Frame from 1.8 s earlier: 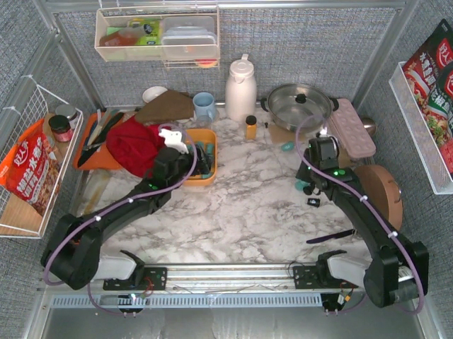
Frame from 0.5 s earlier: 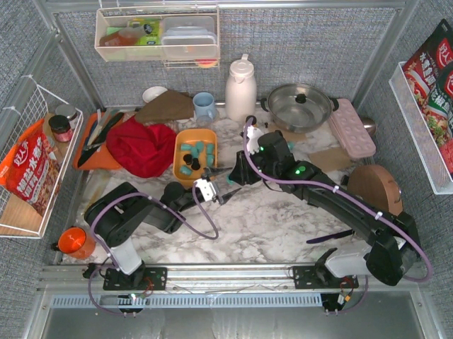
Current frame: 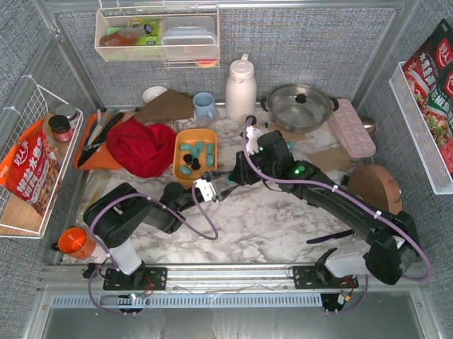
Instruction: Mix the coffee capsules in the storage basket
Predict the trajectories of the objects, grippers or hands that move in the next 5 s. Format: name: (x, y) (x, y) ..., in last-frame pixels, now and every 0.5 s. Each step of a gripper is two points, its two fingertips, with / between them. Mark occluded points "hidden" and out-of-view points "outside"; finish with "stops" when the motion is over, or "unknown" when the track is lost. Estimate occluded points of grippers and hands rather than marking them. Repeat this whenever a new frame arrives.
teal coffee capsule: (231, 180) (229, 181) (215, 157) (207, 149) (202, 148) hidden hidden hidden hidden hidden hidden
robot's left gripper: (234, 172)/(240, 185) (234, 173)/(239, 184) (214, 161)/(223, 168) (204, 158)/(215, 159) (191, 163)/(213, 162) (185, 160)/(208, 159) (186, 160)/(209, 159) (186, 160)/(209, 160) (185, 159)/(208, 159) (193, 160)/(215, 163) (225, 166)/(239, 179)
robot's right gripper: (230, 177)/(235, 174) (228, 175)/(241, 169) (272, 159)/(300, 156) (297, 178)/(321, 187) (299, 189)/(321, 199) (312, 194)/(326, 206) (311, 195)/(320, 205) (311, 197)/(319, 207) (308, 199)/(315, 205) (293, 188)/(302, 190) (268, 165)/(276, 166)

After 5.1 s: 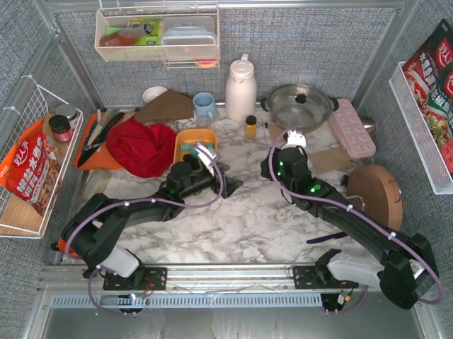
black coffee capsule: hidden (251, 168) (248, 168) (246, 168) (242, 168) (225, 158) (204, 151) (196, 153) hidden (196, 172) hidden
robot's left gripper: (230, 168)/(243, 182) (240, 165)/(250, 180) (240, 159)/(252, 173) (245, 159)/(255, 171) (249, 164)/(253, 169) (238, 162)/(243, 167) (196, 153)/(204, 153) (186, 159)/(206, 156) (185, 155)/(206, 154) (187, 155)/(208, 154) (192, 158)/(213, 159)
robot's right gripper: (263, 162)/(271, 163) (249, 158)/(257, 157) (246, 159)/(255, 158) (245, 158)/(253, 158) (243, 157)/(253, 157) (250, 151)/(268, 151) (283, 159)/(302, 160) (302, 178)/(317, 184) (309, 185)/(318, 191) (307, 187)/(314, 192) (307, 179)/(315, 184)

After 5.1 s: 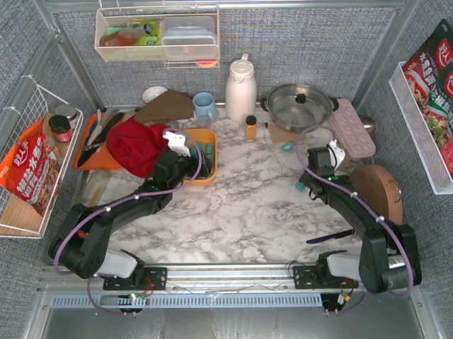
black coffee capsule: hidden hidden hidden (233, 195) (232, 195) (231, 194) (223, 175) (204, 155) hidden hidden hidden
robot's left gripper: (193, 158)/(213, 160) (202, 168)/(220, 185) (216, 173)/(227, 195) (230, 180)/(237, 201) (235, 187)/(238, 199) (233, 189)/(235, 196) (218, 173)/(223, 179) (199, 152)/(206, 153) (184, 154)/(208, 155) (188, 153)/(210, 158) (195, 155)/(217, 162)
robot's right gripper: (306, 177)/(314, 181) (264, 176)/(272, 173) (237, 192)/(243, 186) (232, 197)/(237, 191) (233, 201)/(238, 194) (233, 203)/(240, 194) (245, 185)/(259, 173) (288, 172)/(307, 171) (295, 179)/(312, 185) (295, 182)/(307, 189) (298, 181)/(304, 184)

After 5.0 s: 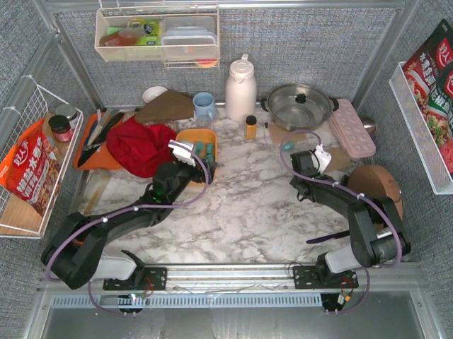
teal coffee capsule: hidden hidden hidden hidden (238, 192) (238, 193) (236, 193) (226, 173) (203, 148) (199, 148) hidden
robot's left gripper: (196, 155)/(217, 163) (212, 164)/(228, 180) (229, 176)/(238, 201) (236, 182)/(242, 201) (241, 185)/(245, 199) (242, 190)/(243, 196) (239, 188)/(242, 194) (223, 172)/(228, 178) (202, 149)/(208, 150) (186, 155)/(199, 154) (179, 152)/(202, 150)
robot's right gripper: (299, 181)/(304, 184) (273, 171)/(281, 171) (247, 188)/(254, 183) (239, 201)/(245, 196) (238, 200)/(243, 195) (238, 200)/(243, 195) (238, 201)/(249, 188) (267, 168)/(288, 161) (282, 158)/(302, 159) (281, 144)/(297, 150) (281, 140)/(296, 148)

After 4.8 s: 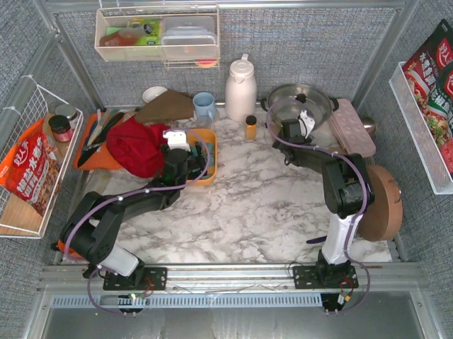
teal coffee capsule: hidden hidden hidden hidden hidden (266, 157) (248, 170) (248, 175) (237, 169) (210, 160) (209, 166)
robot's left gripper: (180, 153)/(203, 150) (183, 151)/(206, 150) (188, 152)/(210, 153) (187, 153)/(209, 154) (188, 154)/(210, 155) (201, 148)/(221, 150) (229, 160)/(243, 165) (234, 164)/(249, 170) (225, 159)/(241, 164) (177, 158)/(200, 155) (169, 162)/(192, 157)
robot's right gripper: (281, 142)/(296, 150) (282, 140)/(295, 147) (283, 142)/(295, 149) (289, 148)/(296, 152) (294, 150)/(300, 153) (264, 161)/(270, 159) (246, 174)/(249, 168) (244, 177)/(246, 171) (236, 173)/(238, 166) (207, 161)/(210, 154) (208, 166)/(221, 146)

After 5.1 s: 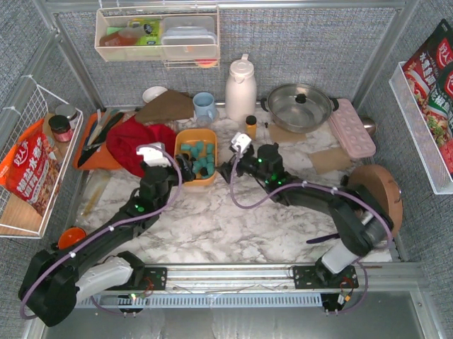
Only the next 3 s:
robot's left gripper: (167, 165)/(190, 161) (140, 172)/(165, 168) (117, 172)/(142, 164) (107, 167)/(132, 159) (112, 176)/(135, 169) (112, 172)/(135, 165) (112, 172)/(135, 165)
robot's right gripper: (215, 166)/(230, 147) (291, 167)/(316, 164) (297, 177)/(321, 178) (294, 173)/(317, 172) stops

